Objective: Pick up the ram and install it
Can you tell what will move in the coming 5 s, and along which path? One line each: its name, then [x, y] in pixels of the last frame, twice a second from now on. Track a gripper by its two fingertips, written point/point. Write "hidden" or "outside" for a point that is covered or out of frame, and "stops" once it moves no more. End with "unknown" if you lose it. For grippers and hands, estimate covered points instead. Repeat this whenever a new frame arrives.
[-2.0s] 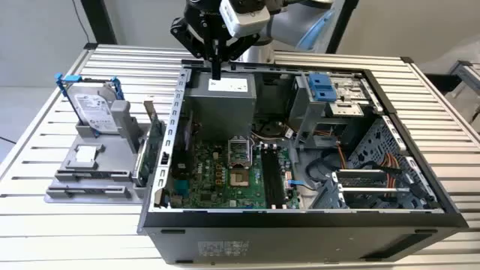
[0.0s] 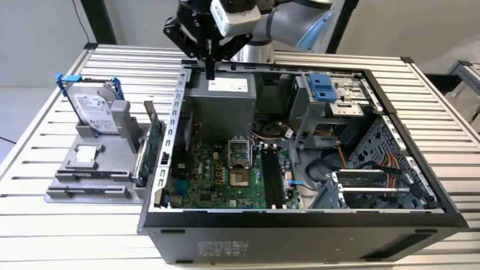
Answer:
gripper: [211, 77]/[211, 77] [206, 77]/[206, 77] [201, 76]/[201, 76] [197, 76]/[197, 76] [192, 76]/[192, 76] [187, 76]/[187, 76] [182, 76]/[182, 76] [178, 76]/[178, 76] [173, 76]/[173, 76] [169, 75]/[169, 75] [164, 75]/[164, 75]

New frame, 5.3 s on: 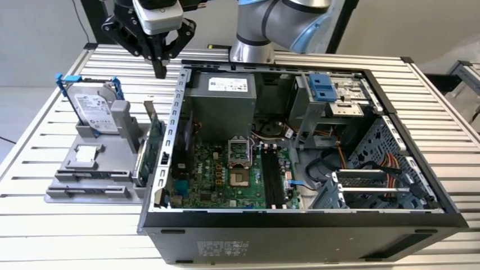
gripper: [161, 75]/[161, 75] [156, 75]/[156, 75] [151, 75]/[151, 75] [146, 75]/[146, 75] [140, 75]/[140, 75] [135, 74]/[135, 74] [129, 74]/[129, 74] [124, 74]/[124, 74] [119, 74]/[119, 74] [114, 74]/[114, 74] [108, 74]/[108, 74]

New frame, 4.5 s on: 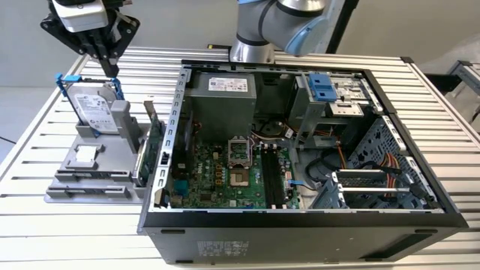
gripper: [114, 74]/[114, 74] [108, 74]/[108, 74] [103, 73]/[103, 73] [99, 73]/[99, 73] [93, 73]/[93, 73] [88, 73]/[88, 73] [82, 73]/[82, 73] [76, 73]/[76, 73] [72, 72]/[72, 72] stops

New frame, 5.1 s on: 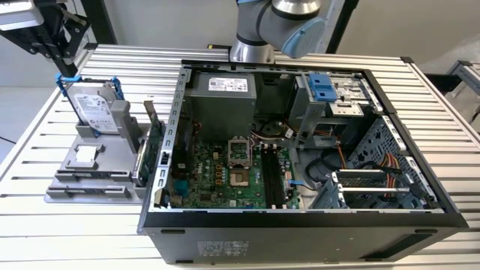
gripper: [71, 74]/[71, 74] [69, 77]/[69, 77] [66, 81]/[66, 81] [64, 85]/[64, 85] [61, 89]/[61, 89] [58, 95]/[58, 95] [55, 99]/[55, 99] [53, 103]/[53, 103] [51, 103]/[51, 103] [50, 105]/[50, 105] [48, 106]/[48, 106]

